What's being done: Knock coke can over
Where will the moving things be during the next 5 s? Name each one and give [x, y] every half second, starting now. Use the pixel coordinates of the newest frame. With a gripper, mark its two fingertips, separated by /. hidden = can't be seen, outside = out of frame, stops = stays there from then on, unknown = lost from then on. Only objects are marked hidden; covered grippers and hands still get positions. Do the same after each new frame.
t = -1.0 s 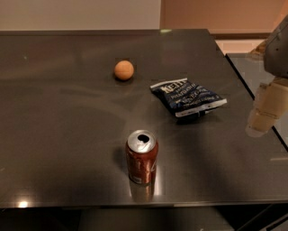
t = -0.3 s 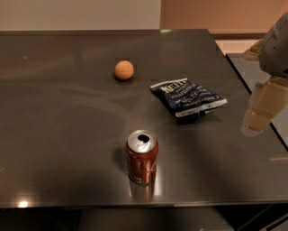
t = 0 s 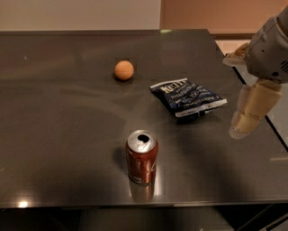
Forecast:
red coke can: [142, 157] [142, 157] [142, 157] [142, 157] [142, 157] [142, 157] [142, 157] [142, 154] [146, 146] [160, 131] [176, 120]
robot gripper: [225, 61]/[235, 136] [197, 72]/[212, 150] [175, 86]/[194, 166] [157, 99]/[180, 180] [145, 108]/[169, 190] [139, 111]/[163, 194] [135, 120]/[153, 188] [135, 129]/[145, 172] [139, 125]/[146, 157] [154, 111]/[160, 141] [171, 100]/[176, 130]

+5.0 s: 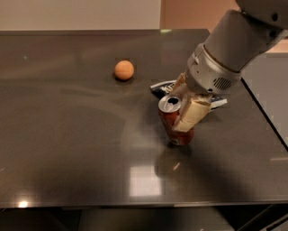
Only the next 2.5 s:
red coke can: [176, 120] [190, 122] [198, 125] [195, 131] [190, 134] [179, 141]
robot gripper: [171, 100]/[176, 130] [183, 102]/[190, 132] [189, 105]/[199, 135] [184, 110]/[196, 142] [177, 115]/[190, 147] [164, 108]/[195, 165]

